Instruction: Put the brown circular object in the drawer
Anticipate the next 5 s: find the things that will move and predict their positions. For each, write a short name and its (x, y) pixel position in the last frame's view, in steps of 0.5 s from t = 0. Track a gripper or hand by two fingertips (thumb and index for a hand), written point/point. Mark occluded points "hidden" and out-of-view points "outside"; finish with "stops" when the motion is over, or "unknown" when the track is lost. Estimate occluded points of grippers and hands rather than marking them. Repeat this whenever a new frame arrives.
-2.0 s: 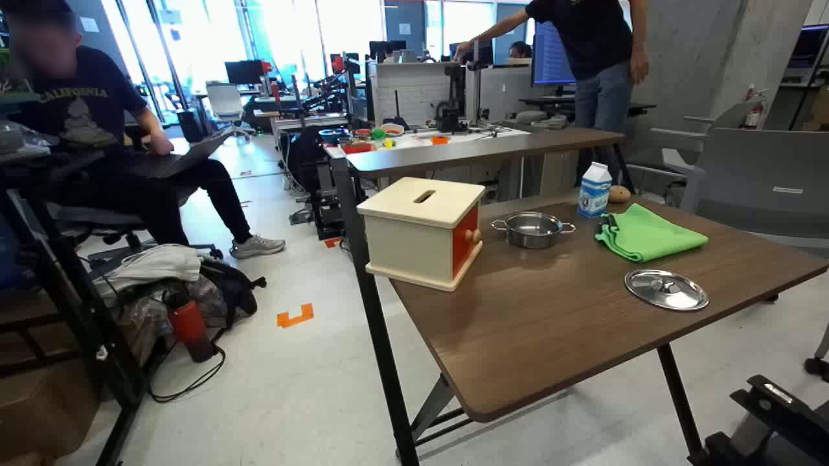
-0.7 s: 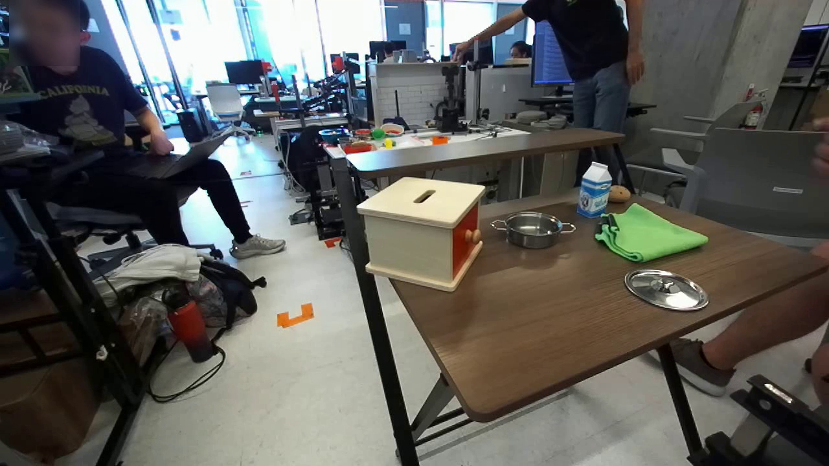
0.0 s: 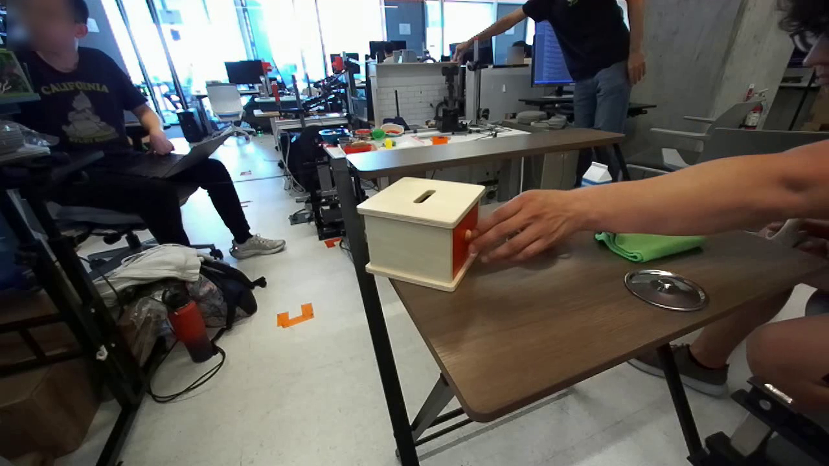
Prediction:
wooden drawer with red front: (434, 237) (475, 243) (500, 247) stops
human hand: (475, 233)/(469, 237) (526, 241)/(517, 250) (538, 239)/(526, 247) (502, 227)/(489, 228) outside outside outside outside outside outside outside
gripper: outside outside outside outside outside outside outside outside outside outside outside/(785, 72)

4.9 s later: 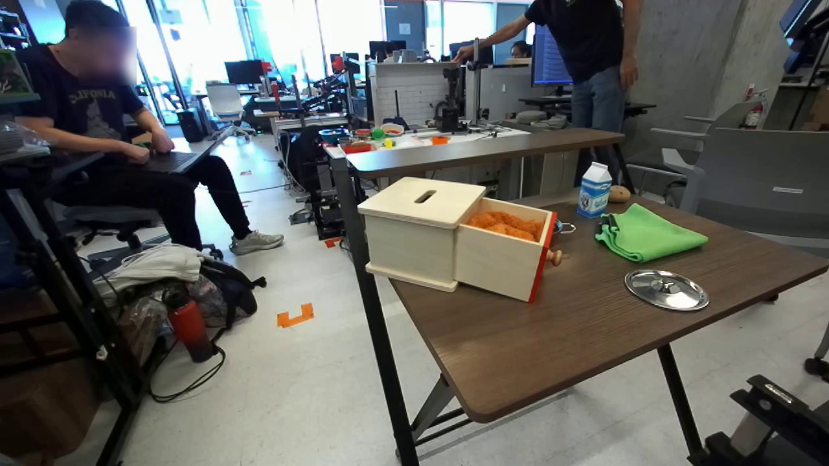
gripper: outside/(792, 71) (826, 92)/(743, 98) (706, 164)/(646, 167) (665, 151)/(611, 155) (666, 154)/(613, 158) (662, 152)/(611, 156) (638, 183)/(592, 186) (625, 185)/(582, 189) (637, 187)/(594, 191) (646, 197)/(611, 201) (629, 192)/(618, 193)

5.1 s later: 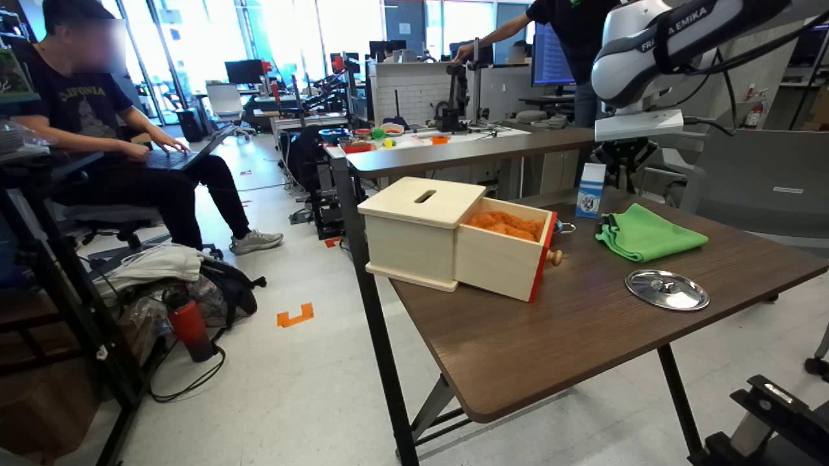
brown round potato: (623, 181) (620, 150) (618, 132) (591, 136) (565, 142) (576, 162) (587, 181) (615, 184) (602, 166) (568, 167) (536, 185)
gripper: (626, 186)/(619, 187) (623, 154)/(618, 155) (620, 140)/(615, 141) (594, 144)/(589, 145) (569, 151)/(563, 152) (552, 163)/(546, 166) (585, 186)/(579, 190) (605, 183)/(598, 188) (601, 167)/(594, 171) (571, 176)/(564, 180) (540, 197)/(532, 201)

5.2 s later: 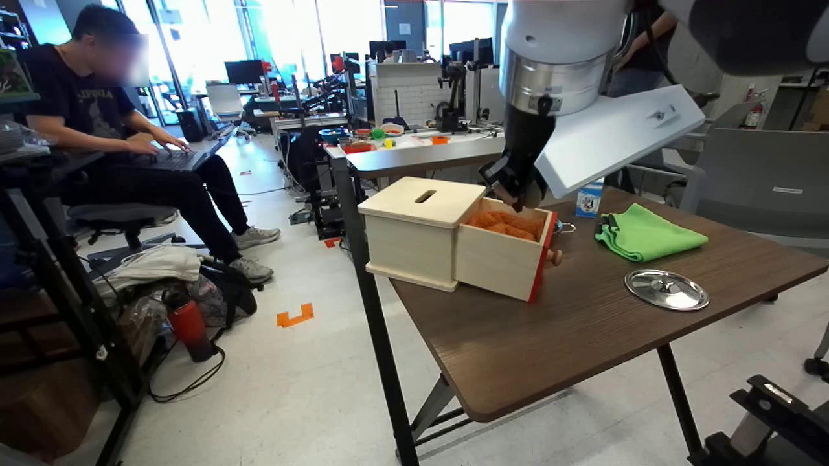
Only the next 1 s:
brown round potato: (523, 193) (525, 206) (527, 220)
gripper: (534, 194)/(515, 204) (534, 172)/(486, 195) (570, 176)/(512, 199)

